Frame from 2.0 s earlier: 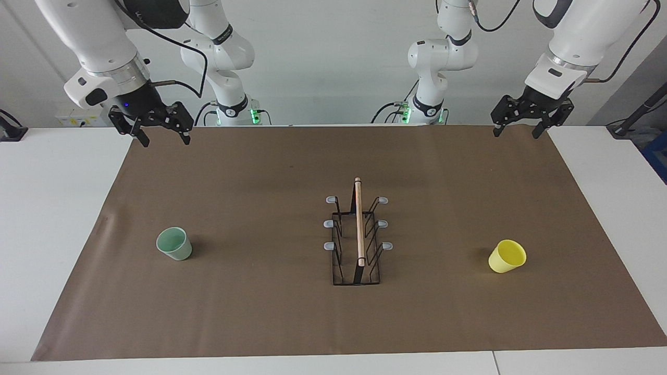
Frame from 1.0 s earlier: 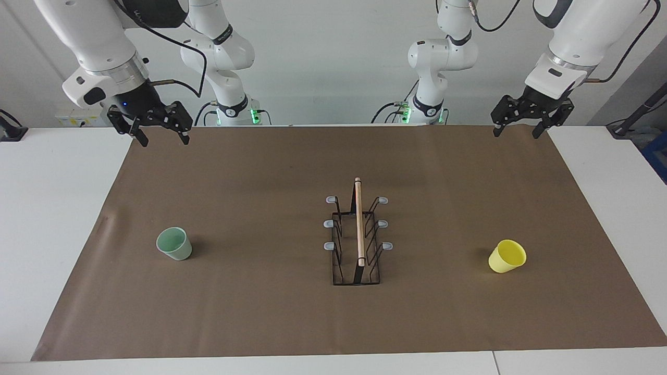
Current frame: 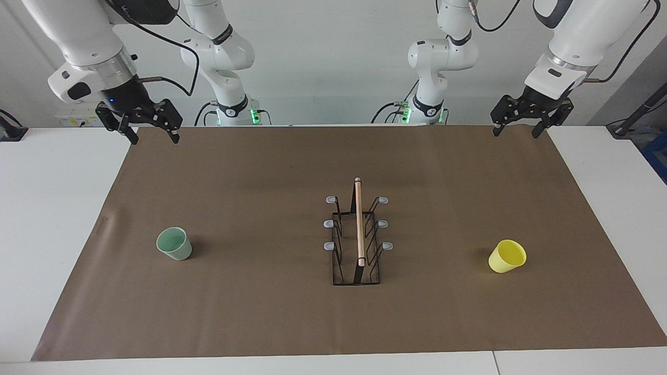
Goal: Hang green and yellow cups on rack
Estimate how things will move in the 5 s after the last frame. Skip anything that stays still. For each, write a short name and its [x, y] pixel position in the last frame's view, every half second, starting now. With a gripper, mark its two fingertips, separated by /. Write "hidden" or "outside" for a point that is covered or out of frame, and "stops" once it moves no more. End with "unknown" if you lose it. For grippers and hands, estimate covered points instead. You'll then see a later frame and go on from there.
robot's left gripper: [498, 133]/[534, 134] [495, 134]/[531, 135] [497, 154]/[531, 154] [530, 218]/[559, 210] [563, 251]/[563, 231] [569, 244]/[542, 223] [534, 237]/[508, 218] [532, 243]/[503, 226] [525, 247]/[495, 232] [534, 250]/[503, 237] [525, 255]/[494, 241]
robot's right gripper: [138, 142]/[176, 141] [121, 140]/[162, 131] [125, 163]/[165, 151] [143, 202]/[174, 184] [166, 232]/[185, 210] [195, 247]/[203, 224] [205, 255]/[208, 231] [205, 255]/[203, 230] [197, 253]/[195, 228] [192, 254]/[188, 229] [184, 256]/[181, 231]

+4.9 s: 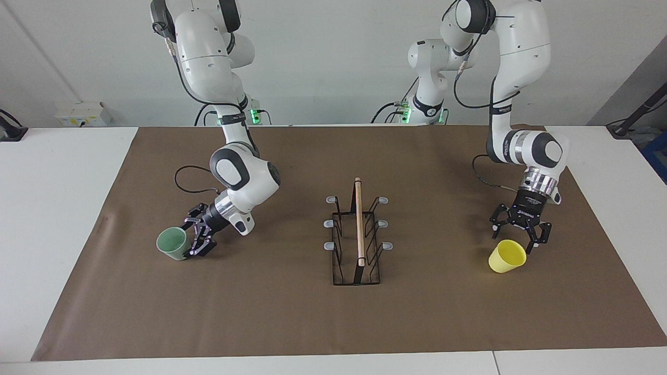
green cup: [174, 244] [172, 242] [165, 240] [163, 240] [165, 229] [204, 219] [246, 212] [273, 189] [271, 182] [277, 183] [311, 187]
yellow cup: [507, 256] [507, 256] [507, 257] [507, 257] [506, 257] [509, 259] [502, 254] [515, 249] [536, 244] [544, 224] [543, 213]
robot's left gripper: [529, 253]/[497, 240] [527, 260]/[496, 248] [528, 265]/[497, 252] [519, 268]/[488, 255] [516, 269]/[487, 256] [519, 273]/[496, 263] [514, 270]/[497, 256] [522, 266]/[516, 251] [541, 260]/[546, 245] [549, 240]/[560, 225] [542, 225]/[559, 210]
robot's right gripper: [185, 256]/[181, 231] [177, 258]/[173, 235] [167, 259]/[164, 242] [166, 259]/[162, 242] [168, 249]/[168, 232] [202, 236]/[209, 219] [241, 226]/[253, 210] [271, 204]/[287, 185] [270, 201]/[285, 179] [280, 199]/[294, 176] [316, 204]/[331, 183]

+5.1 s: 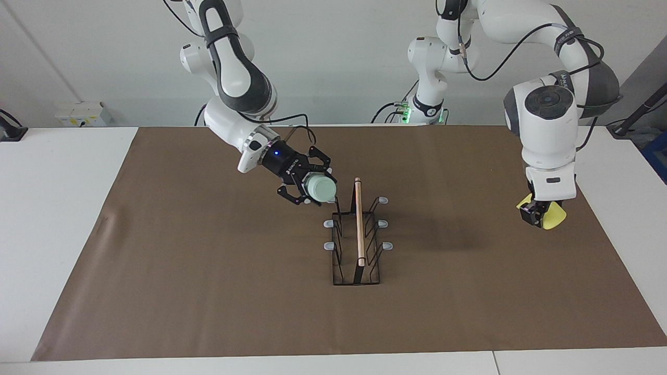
green cup: [320, 187] [329, 200] [332, 199] [333, 209] stops
yellow cup: [543, 211] [548, 202] [545, 196] [523, 187] [501, 177] [472, 177] [453, 183] [435, 185] [420, 190] [406, 192] [411, 195]
robot's left gripper: [540, 224]/[558, 208] [539, 212]/[561, 195] [538, 207]/[559, 189] [519, 201]/[534, 179] [499, 191]/[509, 168] [474, 191]/[481, 169] [453, 198]/[460, 179] [438, 197]/[446, 178] [421, 207]/[431, 190] [403, 205]/[414, 188] [413, 208]/[423, 190]
robot's right gripper: [322, 205]/[337, 185] [331, 216]/[346, 198] [334, 215]/[348, 197] [337, 226]/[351, 209] [324, 231]/[344, 210] [317, 228]/[338, 209] [310, 221]/[332, 205] [294, 231]/[314, 215] [263, 249]/[280, 233] [249, 256]/[263, 239] [210, 255]/[219, 233]

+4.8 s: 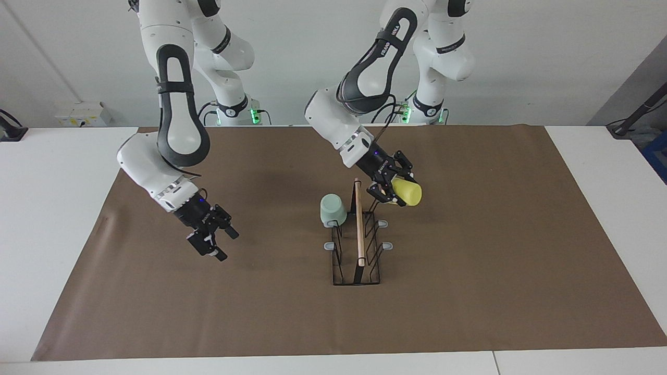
yellow cup: [406, 192] [418, 200] [409, 203] [393, 199] [382, 201] [378, 207] stops
robot's left gripper: [406, 205]/[417, 188] [419, 214]/[428, 196] [411, 216]/[420, 199] [394, 212]/[405, 197] [384, 211]/[398, 192] [384, 208]/[399, 186] [408, 206]/[423, 182] [460, 224]/[476, 200] [505, 221]/[525, 202] [527, 203]/[553, 192] [509, 162]/[542, 158]
robot's right gripper: [225, 258]/[236, 238] [184, 247]/[194, 222] [161, 221]/[174, 192] [168, 192]/[188, 163] [179, 176]/[208, 154] [187, 150]/[220, 136] [176, 155]/[211, 143] [165, 148]/[201, 146] [166, 153]/[202, 154] [166, 152]/[203, 153] [163, 156]/[200, 157]

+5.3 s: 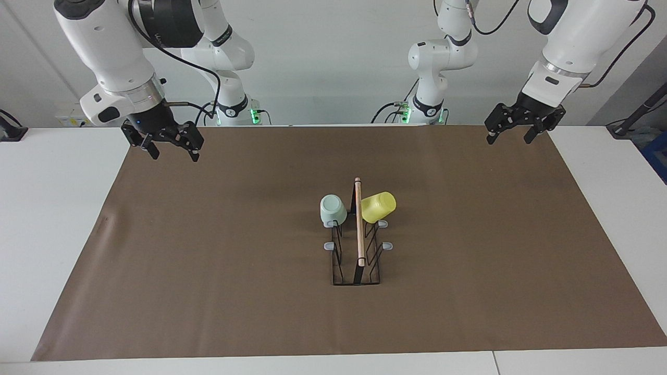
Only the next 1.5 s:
robot's left gripper: [492, 142]/[527, 141] [499, 127]/[534, 126] stops

